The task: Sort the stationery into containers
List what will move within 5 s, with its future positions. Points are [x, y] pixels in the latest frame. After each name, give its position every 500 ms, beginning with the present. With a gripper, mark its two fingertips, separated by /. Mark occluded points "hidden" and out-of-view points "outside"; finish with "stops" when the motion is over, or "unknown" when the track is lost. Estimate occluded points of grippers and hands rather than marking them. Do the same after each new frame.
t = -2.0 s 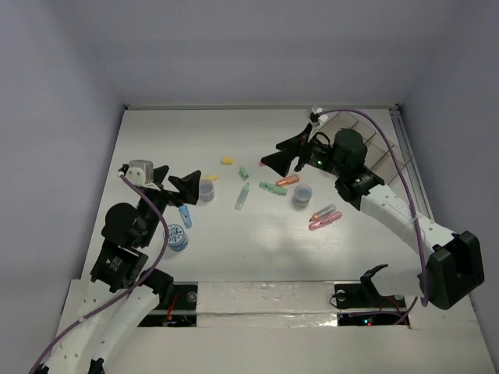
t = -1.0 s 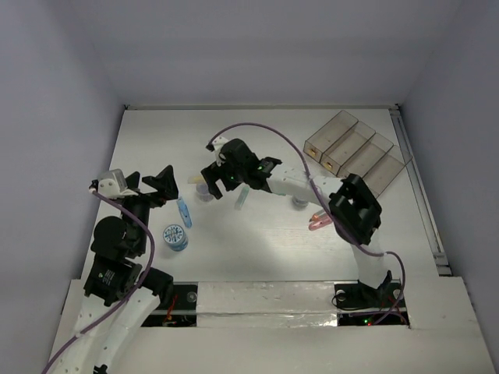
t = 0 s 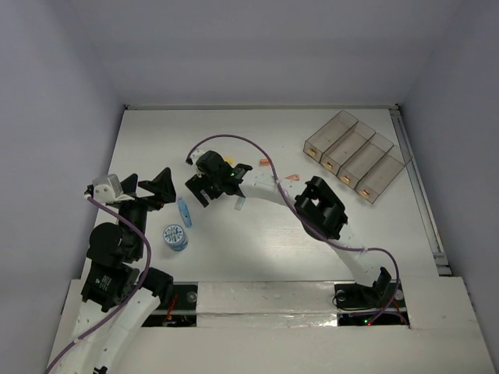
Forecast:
clear jar of purple clips: [205, 191] hidden hidden hidden hidden hidden [342, 121] [340, 125] hidden [339, 129] [339, 129]
robot's left gripper: [136, 173]/[168, 167] [137, 173]/[169, 167] [144, 171]/[176, 168] [140, 178]/[171, 181] [142, 179]/[173, 183] [148, 176]/[179, 178] stops
robot's right gripper: [201, 199]/[217, 184] [200, 198]/[213, 185] [203, 193]/[215, 182] [283, 119]/[302, 116] [342, 121]/[359, 124] [336, 117]/[352, 118] [339, 118]/[355, 119] [335, 120]/[356, 121] [330, 130]/[336, 130] [294, 185]/[319, 183] [291, 200]/[314, 198]

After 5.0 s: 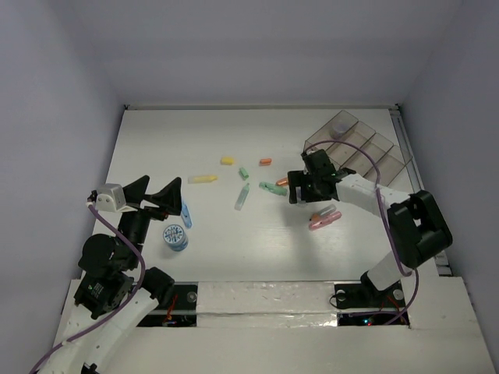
clear jar of blue clips: [302, 196] [302, 193] [309, 176] [323, 145] [326, 136] [323, 140] stops
robot's left gripper: [148, 175]/[179, 177] [149, 175]/[179, 177] [149, 175]/[180, 177] [150, 174]/[181, 176] [152, 174]/[182, 175] [152, 174]/[183, 175] [160, 172]/[178, 173] [172, 172]/[174, 172] [174, 171]/[182, 172] [172, 171]/[183, 172] [181, 172]/[193, 173]
robot's right gripper: [291, 200]/[314, 198] [295, 193]/[311, 191] [296, 164]/[313, 163] [324, 128]/[341, 130] [321, 131]/[337, 133] [318, 132]/[342, 134] [289, 141]/[289, 141] [240, 194]/[258, 187] [232, 199]/[252, 192] [239, 194]/[250, 190] [244, 195]/[250, 193]

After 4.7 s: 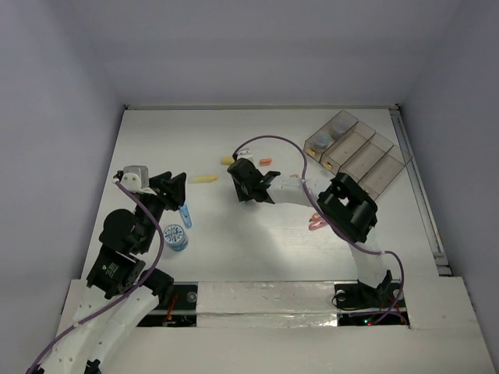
green highlighter: hidden hidden [229, 162] [219, 166] [210, 170] [209, 169] [206, 168] [200, 167] [193, 166] stops
robot's left gripper: [171, 171]/[183, 172] [190, 173]/[201, 175] [205, 179]/[223, 185] [204, 177]/[222, 181] [209, 177]/[219, 179] [212, 180]/[215, 180] [210, 178]/[213, 179] [202, 176]/[205, 177] [197, 175]/[200, 176] stops
robot's right gripper: [242, 193]/[249, 190] [243, 191]/[249, 189] [224, 151]/[230, 151] [210, 162]/[215, 161] [206, 163]/[211, 162] [205, 167]/[214, 164] [250, 157]/[250, 157] [239, 162]/[250, 156] [239, 170]/[250, 161] [241, 173]/[249, 165] [245, 170]/[249, 167]

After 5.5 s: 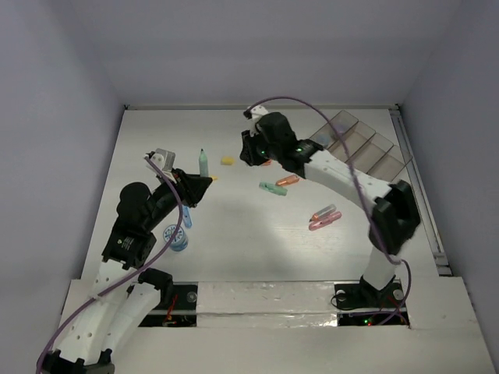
green highlighter: [203, 166] [231, 172] [233, 180] [232, 181] [232, 182] [230, 182] [229, 181] [227, 183] [228, 187] [230, 191] [230, 194]
green highlighter cap: hidden [242, 146] [240, 138] [239, 141] [234, 147] [233, 149] [229, 156] [225, 163] [228, 168] [232, 172] [232, 175]
robot's left gripper: [207, 176]/[210, 177] [235, 180]/[236, 182] [238, 188]/[238, 190] [238, 191]/[237, 192] [238, 191]/[237, 193] [236, 191]/[235, 193] [235, 190]/[235, 192] [232, 192]/[232, 194] [233, 193]/[233, 195] [234, 199]/[233, 201] [234, 202]/[233, 204]
robot's right gripper: [240, 157]/[244, 155] [239, 139]/[242, 137] [239, 130]/[239, 128] [238, 134]/[237, 131] [232, 140]/[231, 138] [232, 141]/[231, 139] [228, 150]/[226, 148] [224, 161]/[222, 159] [223, 164]/[223, 162] [229, 171]/[229, 169] [228, 178]/[229, 175]

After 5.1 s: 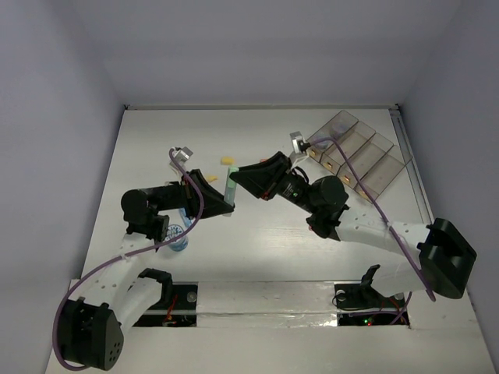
green highlighter: [230, 195] [230, 194] [234, 163] [325, 141] [348, 145] [346, 153] [345, 157] stops
green highlighter cap: [232, 176] [235, 176] [239, 147] [334, 131] [357, 136] [353, 146] [352, 151] stops
robot's left gripper: [234, 203]/[233, 205] [233, 202]/[232, 204] [216, 184]/[229, 198] [205, 181]/[226, 200] [202, 183]/[225, 201] [202, 182]/[225, 199] [185, 177]/[212, 187] [145, 168]/[177, 167] [134, 173]/[166, 169] [137, 174]/[169, 171] [140, 173]/[171, 171]
robot's right gripper: [228, 179]/[228, 176] [231, 176]/[232, 174] [241, 139]/[243, 139] [346, 128]/[349, 130] [358, 130]/[361, 133] [351, 131]/[365, 143] [291, 140]/[307, 143] [208, 224]/[217, 207] [178, 251]/[187, 228] [175, 250]/[185, 228] [168, 245]/[176, 229]

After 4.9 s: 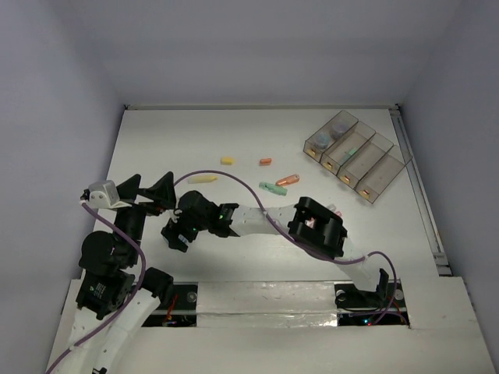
blue tub with patterned lid: [176, 236] [209, 191] [267, 157] [361, 138] [377, 138] [376, 145] [373, 147] [373, 149] stops
robot's left gripper: [139, 173]/[171, 171] [141, 173]/[173, 171] [147, 173]/[178, 174] [150, 176]/[180, 181] [152, 178]/[182, 184] [152, 178]/[182, 185] [152, 178]/[182, 184] [152, 178]/[182, 184] [157, 176]/[187, 182] [162, 172]/[190, 176] [165, 170]/[191, 173]
robot's right gripper: [169, 247]/[178, 227] [176, 238]/[186, 221] [302, 133]/[321, 135] [375, 131]/[392, 141] [374, 131]/[391, 140] [373, 137]/[390, 146] [370, 138]/[388, 148] [369, 129]/[388, 140] [318, 129]/[318, 129] [279, 160]/[283, 160] [220, 184]/[233, 175]

